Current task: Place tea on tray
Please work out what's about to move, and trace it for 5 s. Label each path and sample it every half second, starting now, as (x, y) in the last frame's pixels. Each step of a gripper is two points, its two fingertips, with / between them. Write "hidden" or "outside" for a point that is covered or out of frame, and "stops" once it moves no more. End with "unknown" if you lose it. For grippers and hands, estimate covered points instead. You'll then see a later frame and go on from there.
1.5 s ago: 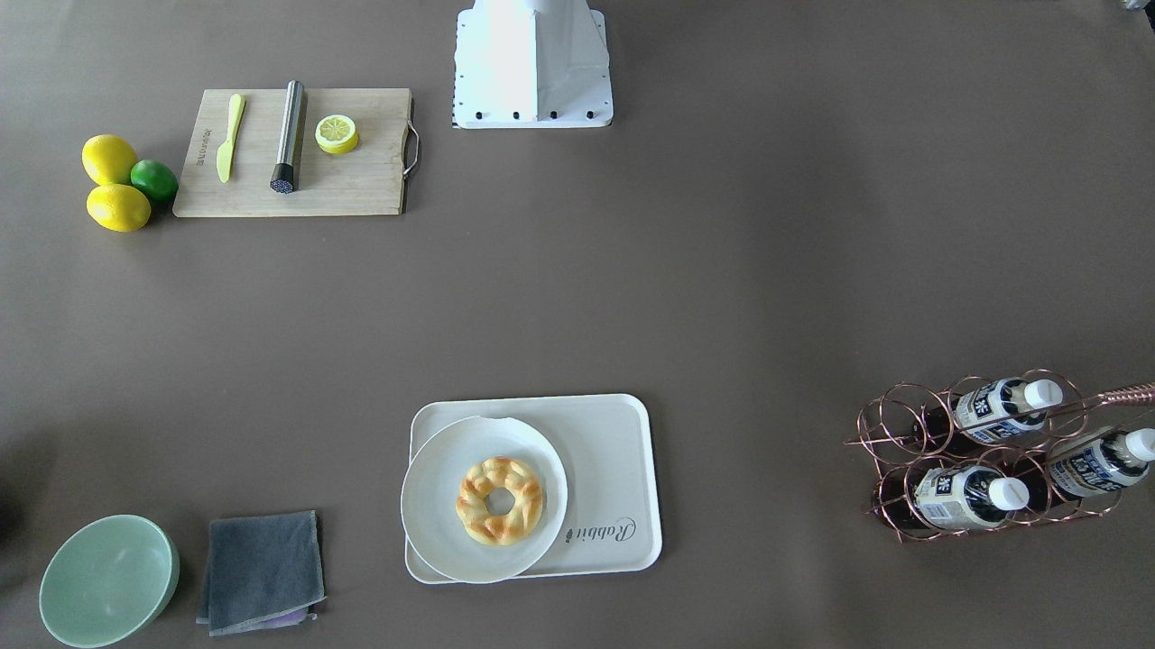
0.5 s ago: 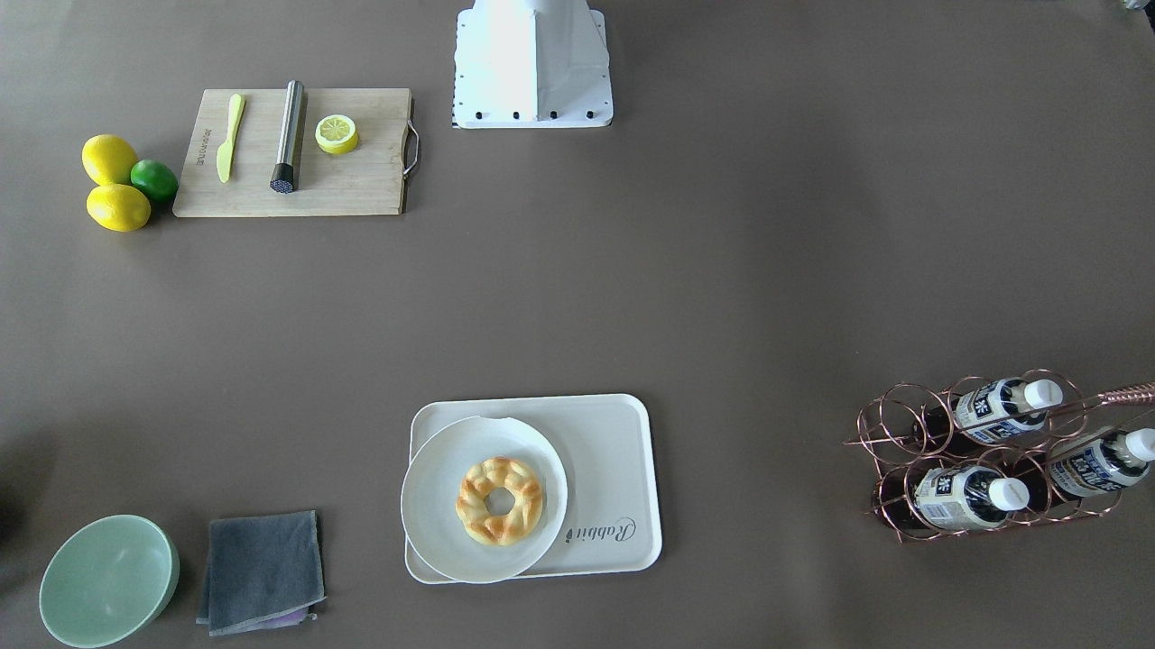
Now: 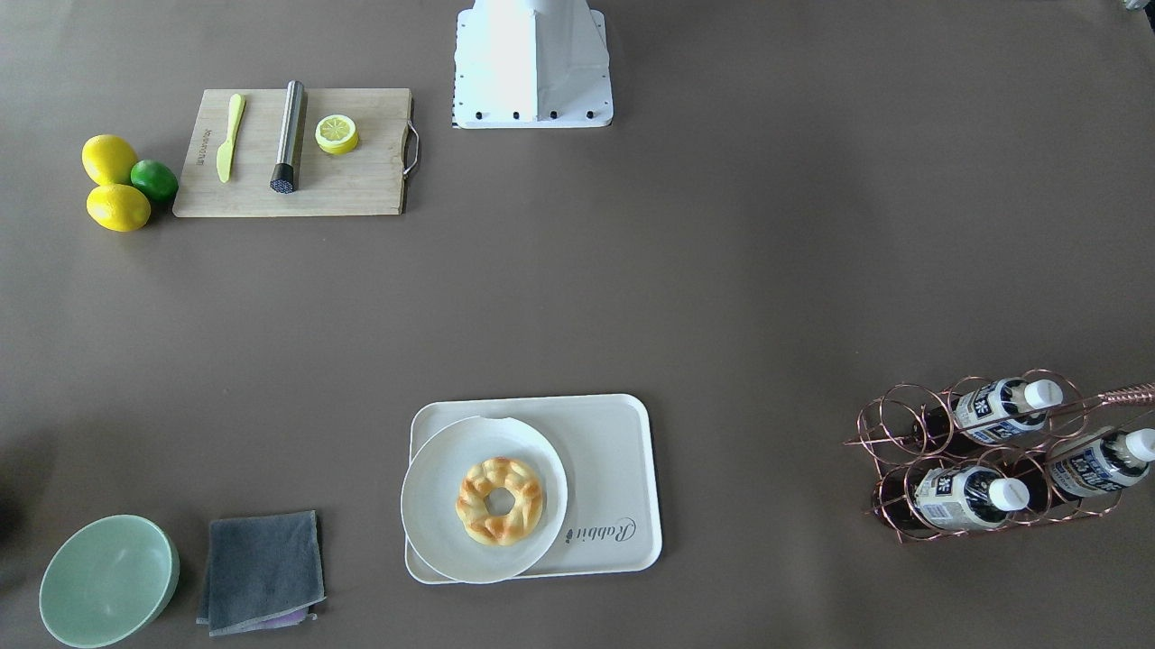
robot's left gripper: outside outside outside outside outside (1124, 187)/(1055, 171) (1081, 229)/(1009, 218) (1083, 304)/(1006, 297) (1073, 336)/(992, 329) (1075, 367)/(993, 360) (1068, 387)/(1005, 381)

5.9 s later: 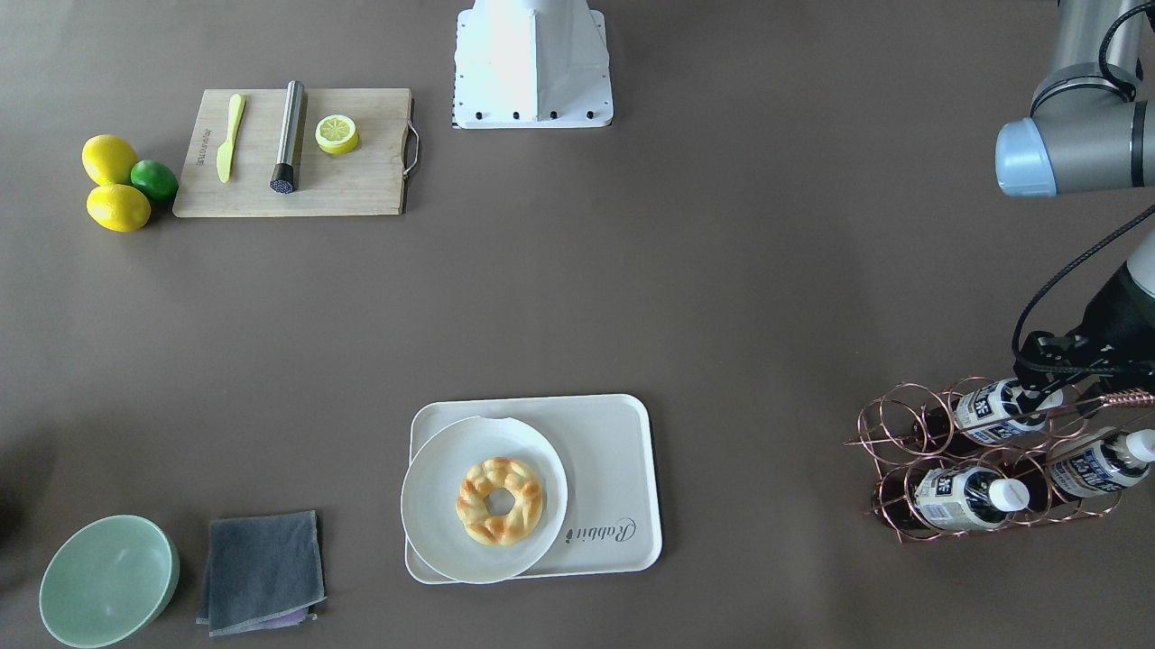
tea bottle with white cap: (985, 413) (985, 413) (985, 413) (999, 403) (1041, 372) (1083, 341) (996, 277) (858, 231) (693, 200) (606, 193) (554, 198)
robot's left gripper: (1074, 413)/(1017, 409) (1072, 408)/(1015, 403) (1069, 404)/(1013, 399) (1051, 406)/(1022, 404) (1078, 387)/(1048, 385) outside/(1146, 310) (1153, 231)/(1119, 231) (907, 182)/(877, 182) (722, 149)/(693, 151) (615, 142)/(587, 145) (568, 148)/(541, 151)

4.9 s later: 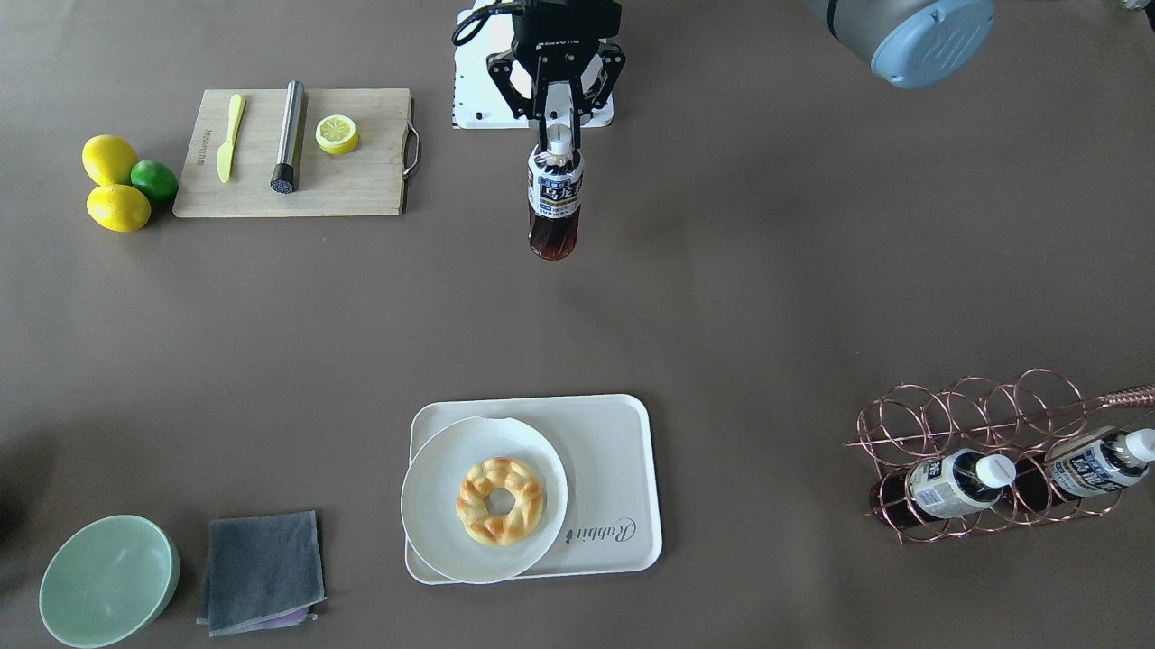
tea bottle with white cap: (556, 197) (538, 211) (530, 213) stops
robot's left gripper: (572, 146)/(544, 149) (549, 169)/(522, 171) (541, 167)/(515, 169) (545, 173)/(520, 174) (551, 174)/(514, 176) (566, 156)/(491, 157) (613, 168)/(533, 166) (721, 211)/(644, 215) (761, 249)/(686, 260) (811, 263)/(734, 277) (916, 273)/(834, 283)
robot's right gripper: outside outside outside outside outside outside outside outside (33, 272)/outside (136, 277)/(52, 287) (225, 275)/(141, 284)

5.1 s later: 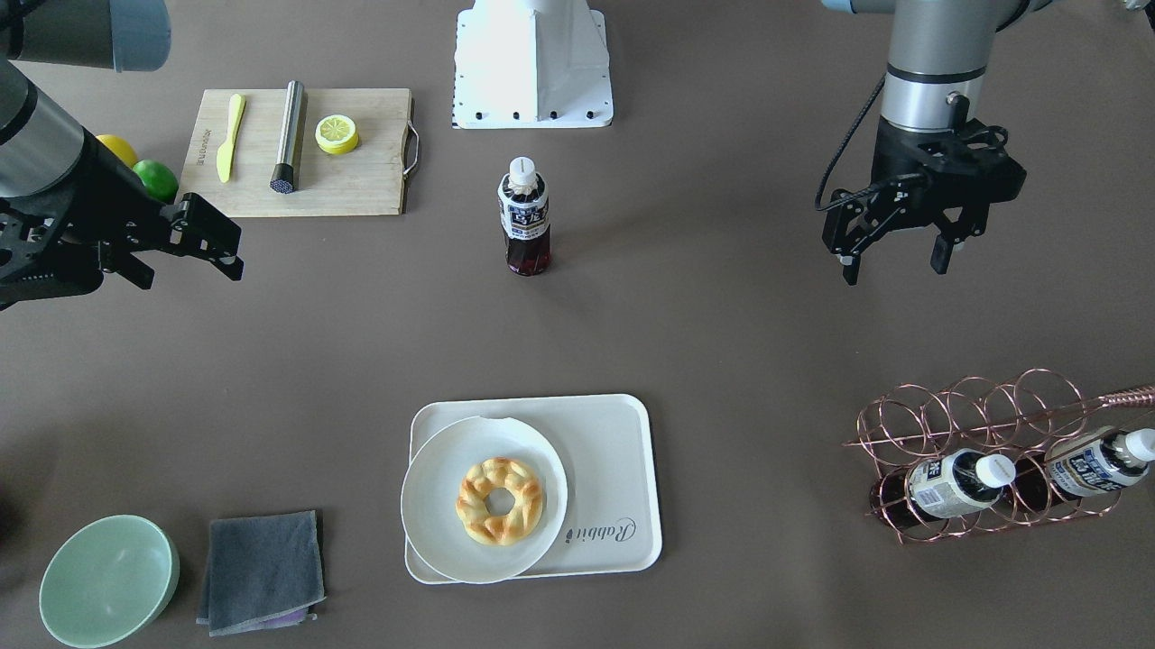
robot's left gripper: (933, 274)/(852, 283) (1052, 272)/(980, 284) (1124, 247)/(1061, 262) outside/(1129, 242) outside outside outside outside outside stops
robot's right gripper: (239, 273)/(156, 282) (326, 235)/(247, 243) (409, 185)/(334, 191) (490, 139)/(413, 142) (545, 113)/(469, 114) (567, 137)/(492, 136) (556, 159)/(483, 162) (556, 172)/(484, 179) (555, 174)/(491, 180) (540, 183)/(505, 186) (536, 187)/(510, 189)

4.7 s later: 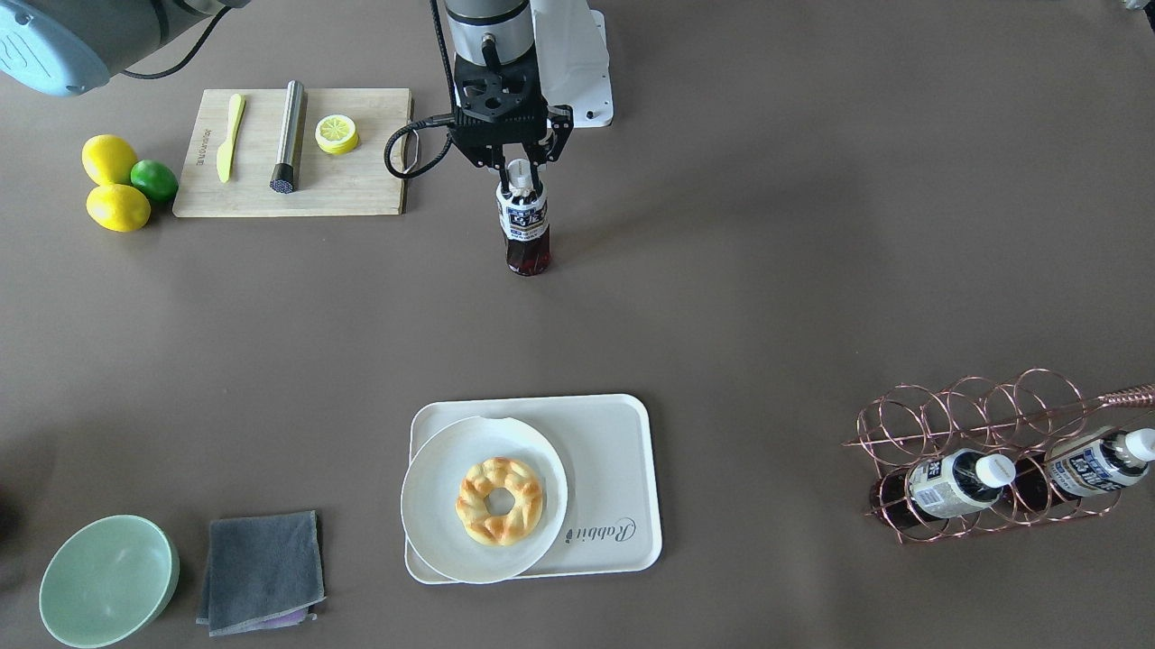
tea bottle with white cap: (525, 218) (537, 234) (550, 258) (576, 340) (603, 423) (614, 450) (619, 456) stops
robot's right gripper: (534, 187)/(509, 189) (540, 182)/(513, 184) (568, 225)/(538, 225) (616, 346)/(584, 347) (636, 418)/(603, 418) (634, 436)/(603, 436) (640, 438)/(609, 440) (659, 433)/(593, 438) (637, 411)/(545, 420) (386, 346)/(286, 353) (54, 310)/outside

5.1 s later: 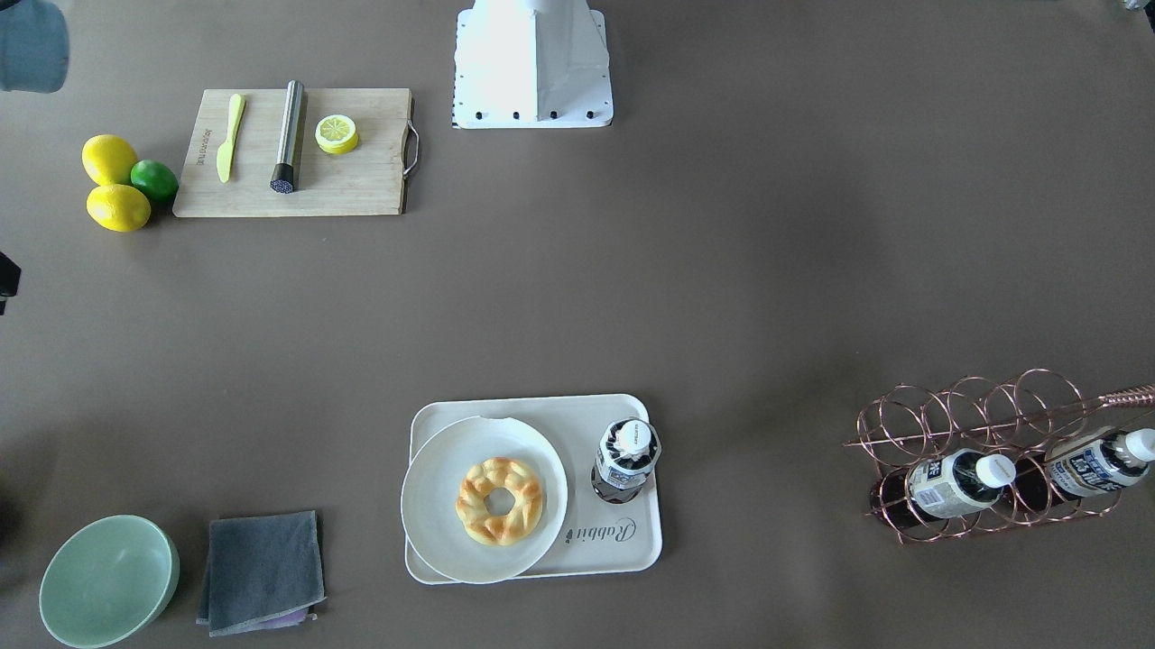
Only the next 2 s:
robot's right gripper: (4, 308)/outside outside outside stops

